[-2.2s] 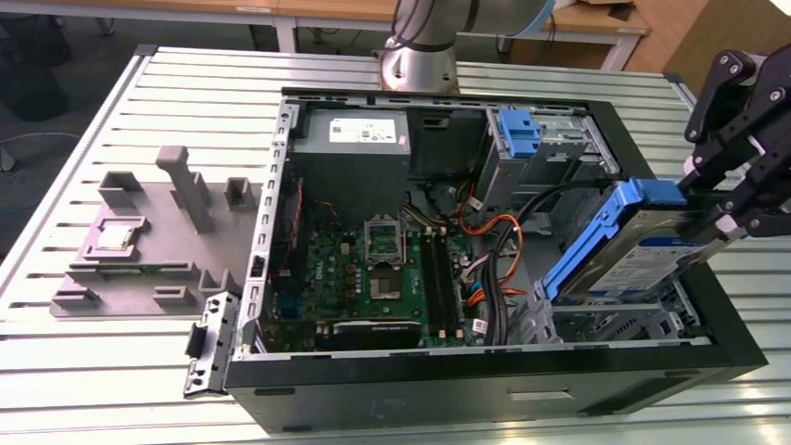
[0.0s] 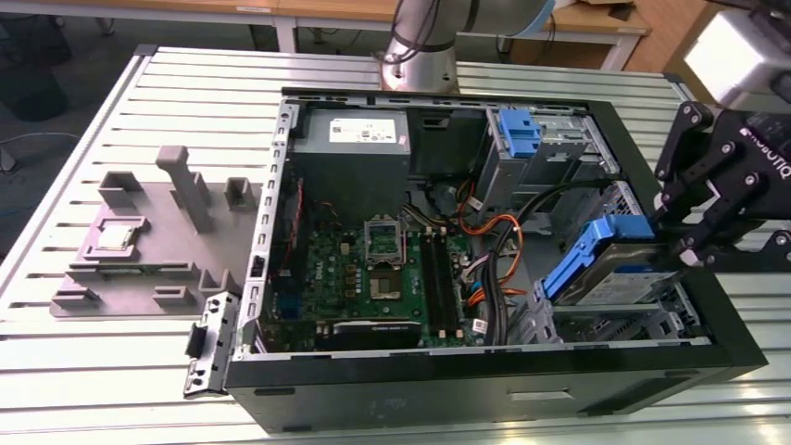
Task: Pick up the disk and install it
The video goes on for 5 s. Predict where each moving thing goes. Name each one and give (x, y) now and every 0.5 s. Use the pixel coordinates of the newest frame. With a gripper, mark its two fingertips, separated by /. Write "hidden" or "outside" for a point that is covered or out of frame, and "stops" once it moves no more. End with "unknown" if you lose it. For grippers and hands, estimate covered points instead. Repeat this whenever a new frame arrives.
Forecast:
hard disk in blue caddy: (606, 273) (601, 277) (596, 281) (592, 284) (590, 286) (589, 287) (588, 288) (588, 288) (578, 301) (569, 314) (569, 314)
gripper: (655, 234)/(669, 261) (650, 241)/(663, 268) (645, 248)/(657, 274) (640, 255)/(652, 281) (636, 260)/(648, 285) (635, 260)/(647, 286) (634, 256)/(649, 289) stops

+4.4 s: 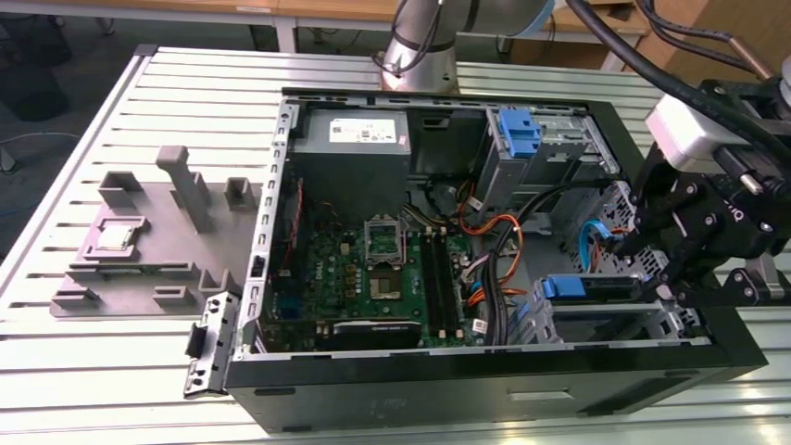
gripper: (633, 253)/(652, 293) (633, 252)/(652, 293) (634, 253)/(653, 294) (629, 248)/(648, 288) (625, 248)/(643, 287) (625, 248)/(643, 287) (625, 248)/(643, 287) (626, 248)/(644, 287) (629, 244)/(648, 283) stops

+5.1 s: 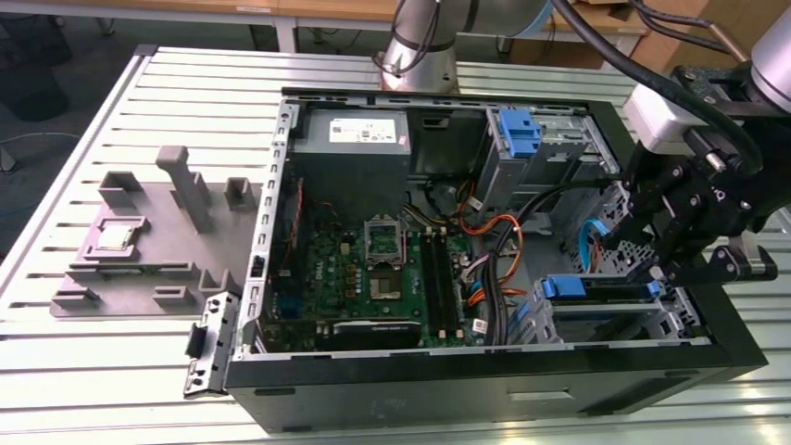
gripper: (628, 238)/(647, 276) (626, 234)/(644, 273) (628, 233)/(646, 271) (629, 232)/(647, 270) (627, 232)/(644, 270) (623, 229)/(641, 266) (623, 224)/(641, 260) (624, 222)/(642, 259) (623, 225)/(640, 261) stops

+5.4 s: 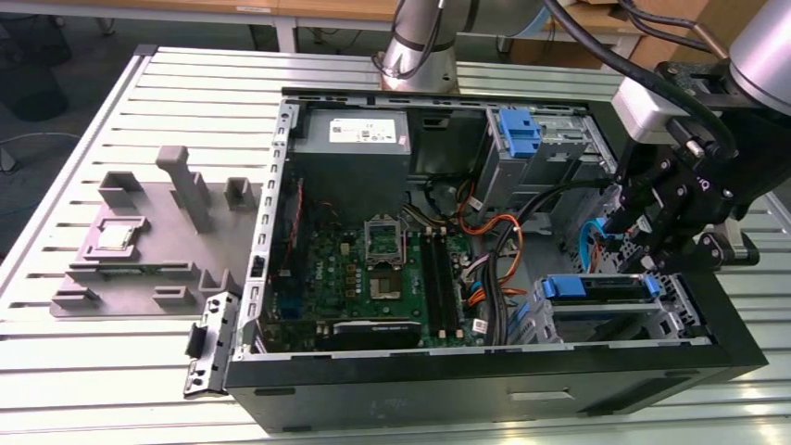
gripper: (621, 231)/(639, 267) (621, 231)/(639, 267) (623, 235)/(637, 264) (625, 241)/(633, 259) (626, 243)/(632, 257) (629, 250)/(629, 250) (629, 250)/(629, 250) (629, 249)/(629, 251) (626, 244)/(632, 257) (623, 248)/(629, 261) (622, 249)/(628, 262)

